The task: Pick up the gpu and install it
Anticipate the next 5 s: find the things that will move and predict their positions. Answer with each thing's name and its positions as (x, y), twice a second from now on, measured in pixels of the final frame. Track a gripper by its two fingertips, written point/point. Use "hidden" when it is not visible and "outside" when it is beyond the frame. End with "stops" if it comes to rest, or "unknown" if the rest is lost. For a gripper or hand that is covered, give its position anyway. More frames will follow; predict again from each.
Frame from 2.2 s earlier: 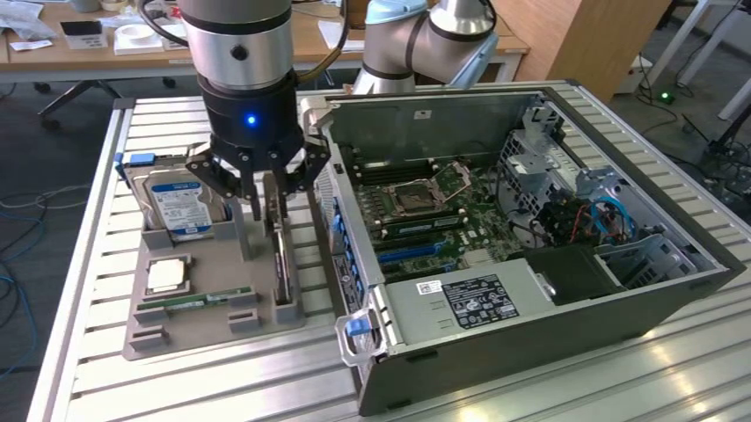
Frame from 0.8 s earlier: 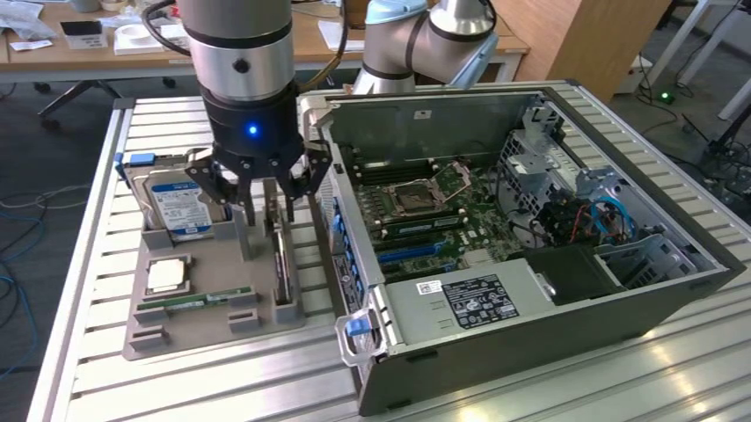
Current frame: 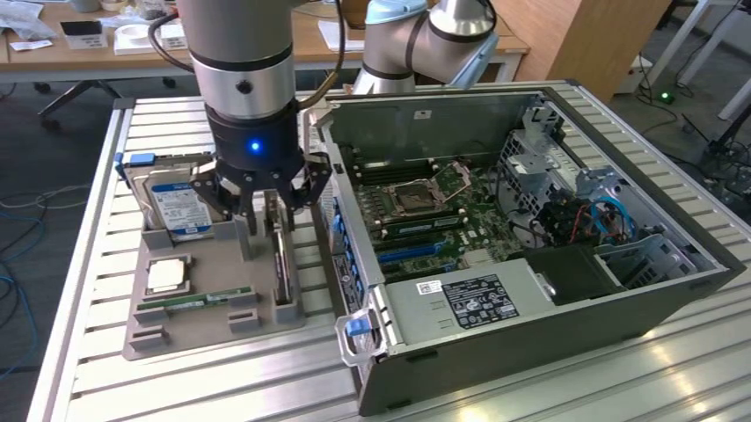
gripper: (291, 227)/(257, 231) (291, 232)/(257, 235) (292, 235)/(258, 239) (296, 235)/(263, 238) (298, 235)/(265, 239) stops

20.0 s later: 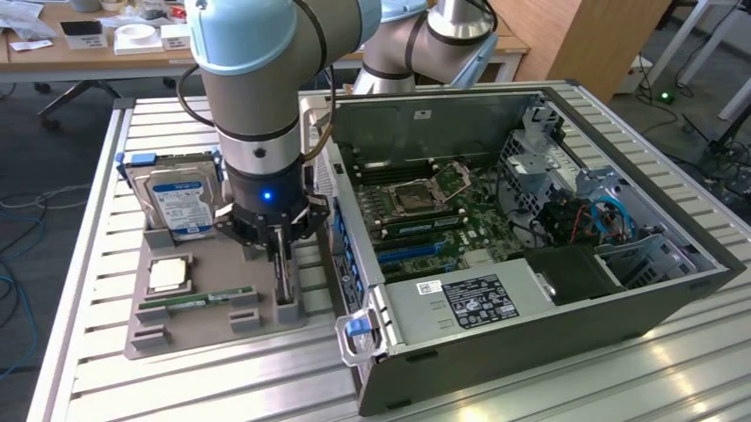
graphics card: (279, 244) (279, 244) (279, 243) (279, 243) (278, 239) (278, 235) (277, 231) (276, 226) (275, 220) (274, 211) (273, 204)
gripper: (288, 256)/(275, 257) (288, 256)/(275, 257) (288, 256)/(275, 257) (288, 254)/(275, 256) (287, 251)/(274, 252) (287, 245)/(273, 246) (286, 240)/(272, 241) (285, 234)/(272, 235) (285, 227)/(271, 228) (284, 218)/(269, 219) (283, 210)/(268, 211)

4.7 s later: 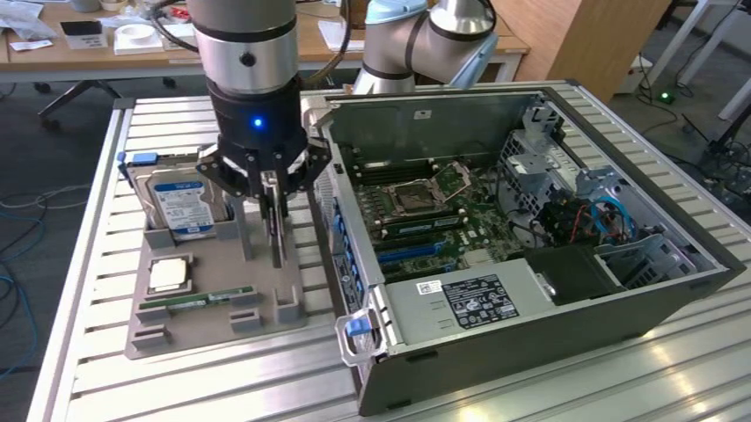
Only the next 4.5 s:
graphics card: (273, 207) (273, 201) (272, 195) (272, 188) (271, 181) (270, 174) (269, 168) (269, 162) (267, 154) (266, 148)
gripper: (283, 214)/(269, 216) (282, 207)/(268, 208) (282, 199)/(267, 201) (281, 193)/(265, 194) (280, 187)/(265, 188) (280, 180)/(264, 182) (279, 175)/(263, 176) (279, 168)/(262, 170) (278, 162)/(261, 163) (277, 156)/(260, 157)

